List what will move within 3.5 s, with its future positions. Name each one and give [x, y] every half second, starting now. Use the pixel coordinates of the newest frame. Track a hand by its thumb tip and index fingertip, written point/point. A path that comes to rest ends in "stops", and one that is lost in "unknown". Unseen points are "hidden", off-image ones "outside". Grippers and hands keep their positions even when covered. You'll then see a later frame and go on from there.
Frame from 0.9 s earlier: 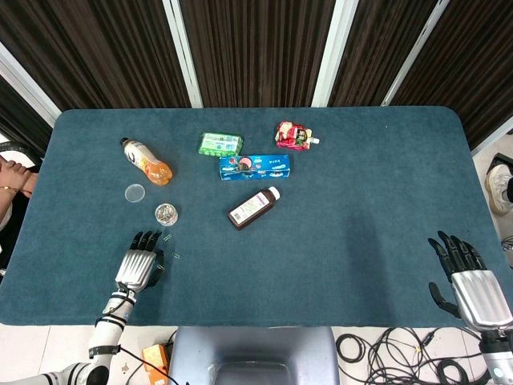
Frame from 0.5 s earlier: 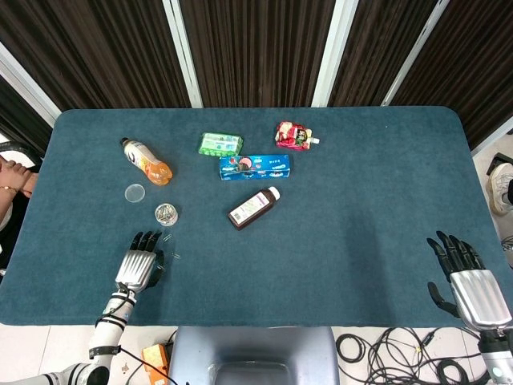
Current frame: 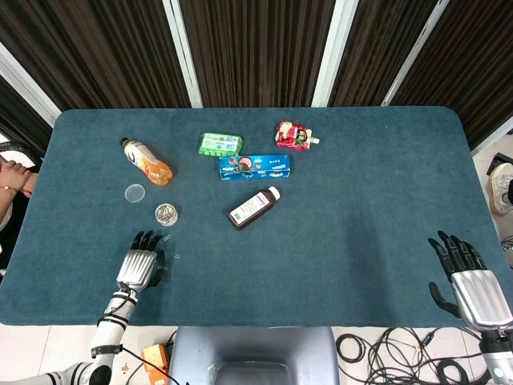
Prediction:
small metal paperclip: [162, 267] [161, 268] hidden hidden hidden hidden [166, 213] [166, 213]
left robot hand: [161, 251]/[162, 236] [156, 246]/[156, 233] [149, 223]/[148, 210] [154, 205]/[153, 195] [157, 194]/[157, 187] [158, 196]/[158, 187] [163, 214]/[164, 192] [156, 221]/[157, 182]

